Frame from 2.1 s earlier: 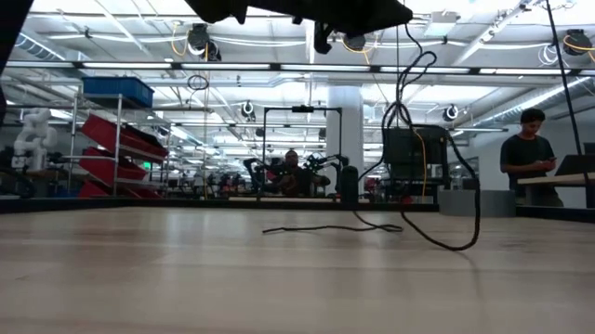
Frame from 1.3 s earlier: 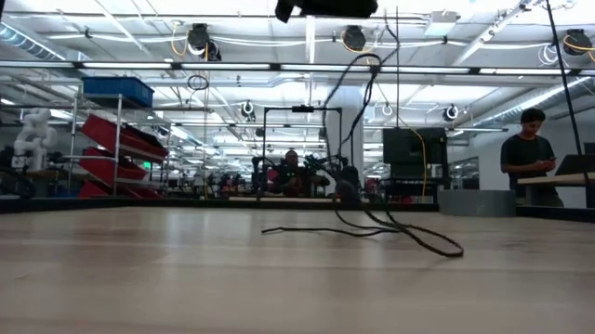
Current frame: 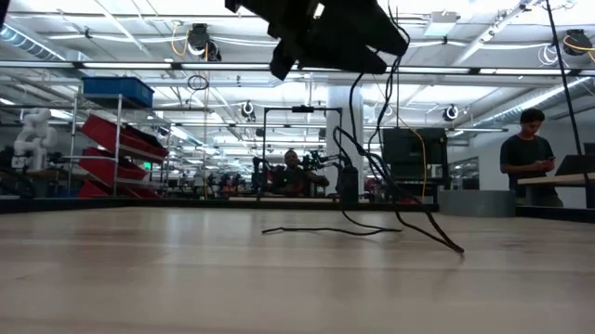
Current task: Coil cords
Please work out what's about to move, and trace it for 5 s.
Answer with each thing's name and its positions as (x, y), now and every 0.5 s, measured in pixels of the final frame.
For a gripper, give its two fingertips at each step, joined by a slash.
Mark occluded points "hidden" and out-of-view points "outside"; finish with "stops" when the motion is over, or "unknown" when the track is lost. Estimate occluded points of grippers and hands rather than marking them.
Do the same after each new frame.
black cord: (374, 165) (303, 163) (236, 159) (174, 152) (121, 148) (88, 173) (179, 205) (287, 214) (306, 201) (327, 189) (333, 188)
robot's left gripper: (378, 69)/(392, 57) (334, 99)/(335, 99) (233, 115)/(233, 115) (171, 121)/(171, 121) (107, 118)/(106, 119) (111, 98)/(107, 100) (155, 30)/(143, 27) outside outside (432, 23)/(449, 21) outside

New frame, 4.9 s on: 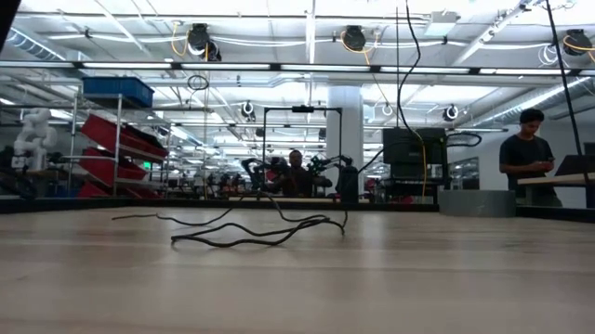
black cord: (333, 188) (335, 186) (335, 186) (335, 186) (335, 186) (335, 186) (332, 185) (317, 183) (295, 179) (290, 180) (296, 181)
robot's left gripper: outside (355, 12)/(363, 3) (380, 39)/(388, 27) (394, 55)/(411, 36) (395, 56)/(412, 36) (409, 73)/(429, 54) (416, 74)/(431, 61) (410, 85)/(412, 85) (387, 31)/(388, 31) (368, 48)/(377, 37) (384, 67)/(396, 58)

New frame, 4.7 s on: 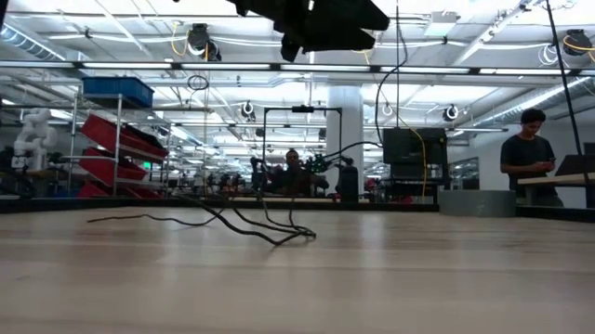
black cord: (296, 182) (297, 180) (297, 180) (297, 180) (297, 180) (297, 180) (270, 178) (227, 160) (201, 148) (205, 135) (195, 114)
robot's left gripper: (374, 48)/(384, 35) (381, 68)/(394, 60) (385, 70)/(397, 63) (387, 70)/(400, 62) (392, 69)/(399, 65) (397, 68)/(397, 68) (363, 51)/(363, 51) (278, 5)/(278, 5) outside outside outside

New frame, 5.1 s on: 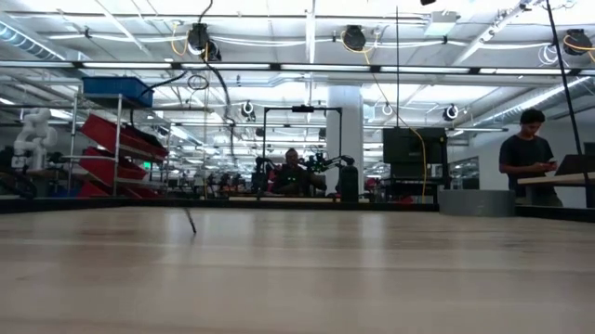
black cord: (186, 107) (252, 127) (256, 134) (357, 183) (362, 194) (341, 188) (321, 181) (330, 181) (338, 181) (333, 178) (335, 176)
robot's right gripper: outside (351, 10)/(351, 10) (344, 21)/(344, 21) (342, 16)/(342, 16) (346, 3)/(346, 3) outside outside outside outside outside outside

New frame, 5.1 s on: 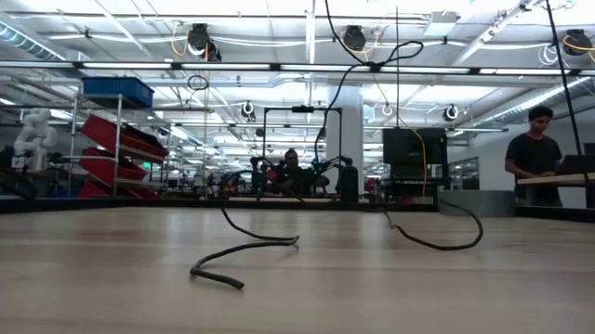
black cord: (335, 176) (342, 169) (344, 172) (343, 181) (335, 189) (334, 190) (334, 189) (336, 184) (339, 176) stops
robot's left gripper: outside outside outside outside (374, 3)/(376, 2) (360, 18)/(372, 15) (339, 1)/outside outside outside (381, 3)/outside outside

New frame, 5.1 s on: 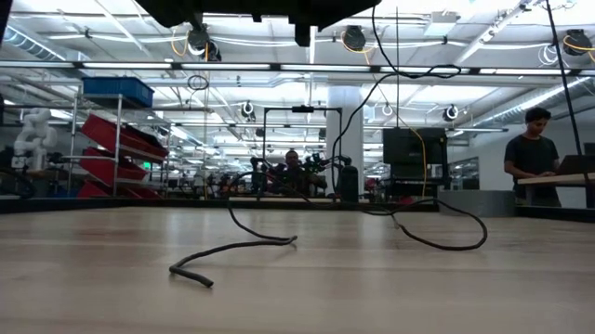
black cord: (339, 176) (337, 191) (327, 190) (317, 189) (309, 188) (309, 182) (315, 171) (315, 173) (314, 177) (315, 174) (313, 158)
robot's left gripper: outside (376, 30)/(376, 29) (330, 26)/(330, 26) (308, 1)/(308, 0) outside outside outside outside outside outside outside
robot's right gripper: outside outside outside outside outside (379, 13)/(379, 13) (362, 21)/(362, 21) (348, 32)/(348, 32) (343, 32)/(343, 32) (344, 28)/(344, 28) (350, 5)/(350, 5)

